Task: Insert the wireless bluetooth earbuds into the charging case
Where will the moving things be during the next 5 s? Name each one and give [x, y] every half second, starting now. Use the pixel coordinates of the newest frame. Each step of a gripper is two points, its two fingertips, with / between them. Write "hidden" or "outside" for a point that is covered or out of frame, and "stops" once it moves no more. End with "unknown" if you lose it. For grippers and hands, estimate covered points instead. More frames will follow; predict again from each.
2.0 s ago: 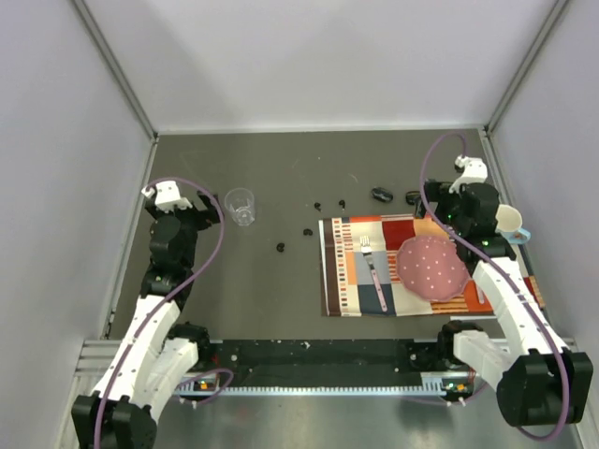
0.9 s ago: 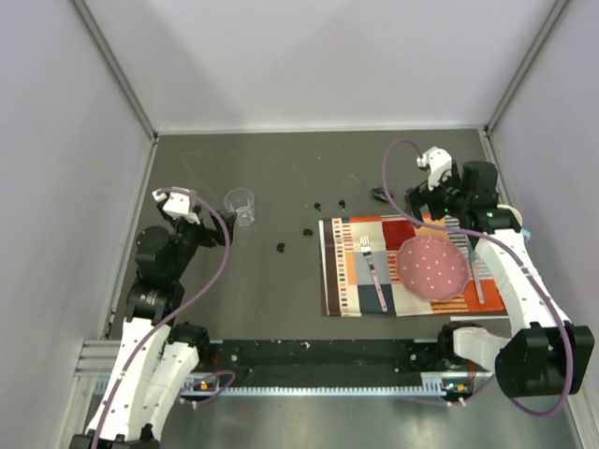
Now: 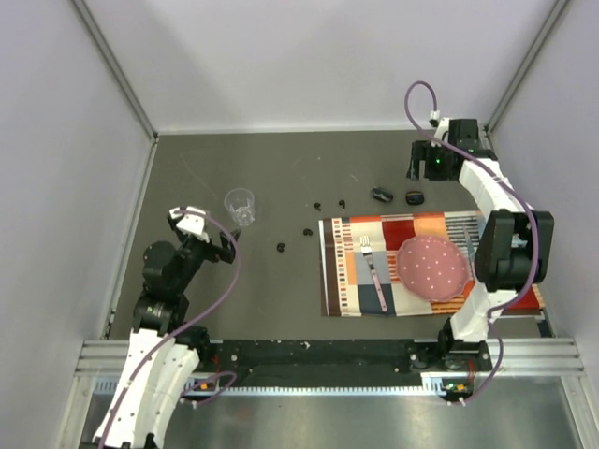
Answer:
black oval charging case: [382, 195] [382, 195] [382, 195] [382, 195] [382, 195] [382, 195] [382, 195] [383, 194] [382, 191] [378, 189] [370, 191]
robot's left gripper: [205, 218]/[237, 229] [202, 216]/[235, 227] [204, 217]/[237, 229] [207, 218]/[239, 230] [208, 218]/[240, 230] [208, 218]/[239, 231] [208, 218]/[239, 231] [208, 218]/[239, 231] [208, 218]/[239, 231] [208, 218]/[240, 229] [215, 210]/[242, 211]
robot's right gripper: [409, 177]/[433, 176] [406, 184]/[429, 191] [392, 186]/[414, 190] [383, 197]/[401, 185] [378, 189]/[393, 175] [373, 201]/[388, 187] [377, 200]/[389, 189] [377, 202]/[389, 192] [384, 196]/[386, 194] [377, 198]/[383, 193] [370, 196]/[376, 188]

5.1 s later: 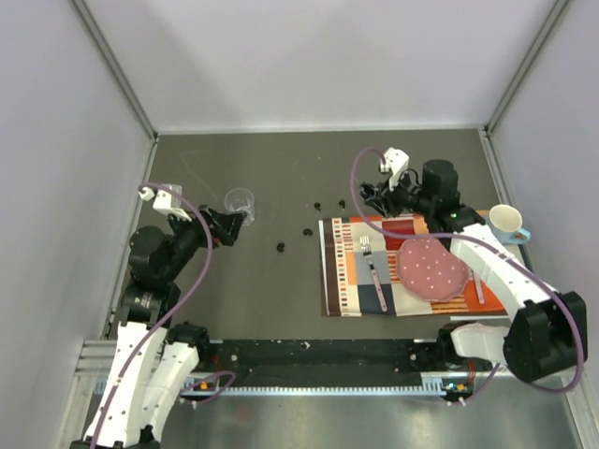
black oval charging case: [369, 192] [345, 222] [345, 227] [338, 239] [328, 242] [326, 240] [326, 239] [324, 238] [310, 232] [290, 230] [285, 230]
robot's left gripper: [217, 211]/[243, 211] [224, 220]/[248, 219] [234, 232]/[262, 234] [254, 227]/[279, 231] [295, 235]/[315, 239] [316, 242]/[331, 245] [326, 242]/[331, 243] [323, 242]/[329, 243] [305, 231]/[311, 233] [281, 232]/[287, 236] [283, 228]/[289, 234]
robot's right gripper: [367, 199]/[373, 191] [345, 229]/[351, 220] [347, 233]/[353, 224] [340, 247]/[344, 237] [330, 251]/[334, 240] [327, 247]/[332, 236] [327, 247]/[331, 236] [326, 248]/[331, 236] [325, 255]/[343, 223] [329, 223]/[342, 225] [322, 218]/[323, 235]

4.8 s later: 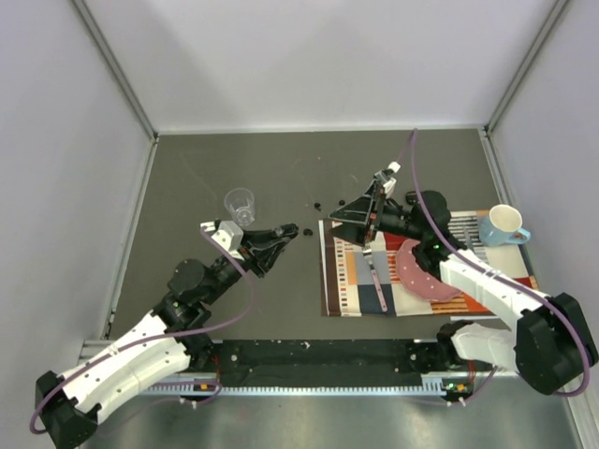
black oval charging case: [286, 231] [283, 227] [278, 223] [278, 222] [285, 224] [291, 226] stops
robot's left gripper: [281, 230]/[288, 236] [281, 226]/[288, 231] [273, 223]/[279, 228] [273, 222]/[280, 227] [278, 222]/[284, 228] [286, 225]/[292, 232] [287, 224]/[293, 230] [289, 226]/[294, 232] [287, 224]/[296, 233] [292, 225]/[302, 236] [293, 226]/[300, 235]
robot's right gripper: [328, 216]/[329, 231] [319, 213]/[327, 232] [332, 206]/[338, 225] [317, 210]/[323, 231] [303, 215]/[307, 238] [294, 216]/[297, 233] [292, 218]/[293, 232] [291, 220]/[292, 233] stops

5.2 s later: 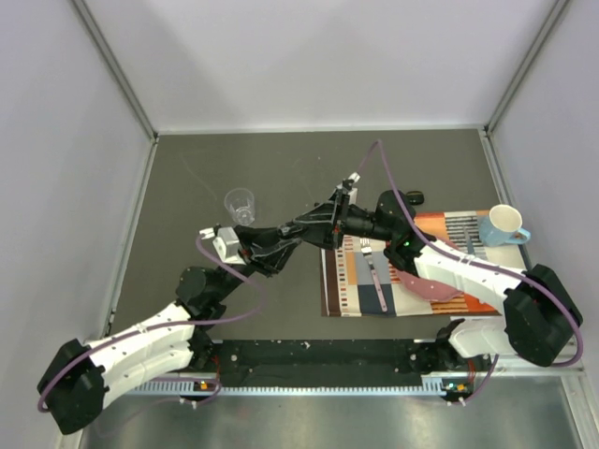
black oval charging case: [292, 230] [292, 229] [292, 230] [292, 230] [290, 229] [290, 229] [291, 230] [283, 235] [277, 241] [284, 243] [291, 248]
robot's left gripper: [293, 226]/[301, 237] [294, 224]/[302, 235] [295, 223]/[302, 234] [293, 223]/[301, 234] [296, 224]/[303, 233] [295, 223]/[301, 232] [295, 223]/[301, 230] [284, 237]/[289, 243] [284, 240]/[288, 247] [291, 241]/[295, 248] [296, 245]/[300, 254]
robot's right gripper: [294, 223]/[294, 233] [293, 222]/[293, 232] [293, 222]/[293, 233] [293, 224]/[293, 234] [293, 223]/[293, 234] [293, 223]/[293, 234] [293, 223]/[293, 233] [294, 229]/[306, 241] [301, 245]/[318, 245] [295, 249]/[312, 251] [287, 242]/[301, 248]

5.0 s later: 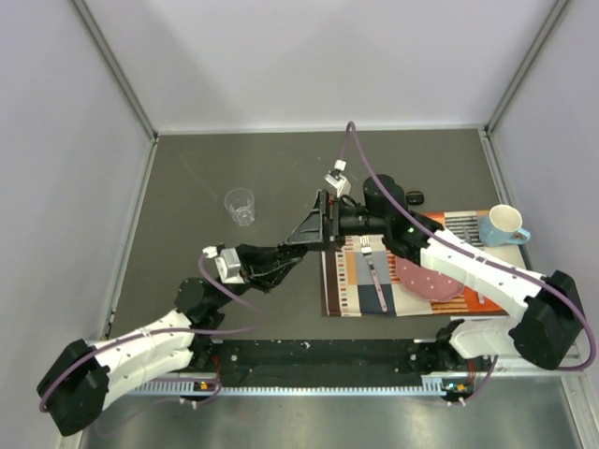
black oval charging case: [292, 249] [285, 243] [283, 238] [283, 236] [283, 235] [283, 234] [283, 234] [271, 237] [261, 241] [264, 246] [266, 247]
robot's left gripper: [296, 246]/[300, 255] [289, 242]/[294, 250] [289, 239]/[294, 247] [289, 238]/[294, 246] [289, 236]/[294, 244] [289, 236]/[294, 243] [289, 236]/[295, 244] [277, 237]/[283, 244] [263, 239]/[269, 246] [271, 247]/[276, 255] [271, 248]/[276, 256]
robot's right gripper: [286, 241]/[299, 247] [287, 241]/[296, 250] [289, 243]/[294, 251] [288, 245]/[291, 251] [288, 243]/[289, 246] [289, 243]/[291, 245] [289, 243]/[291, 245] [290, 240]/[301, 249] [322, 221]/[332, 226] [315, 235]/[323, 237] [309, 231]/[316, 231]

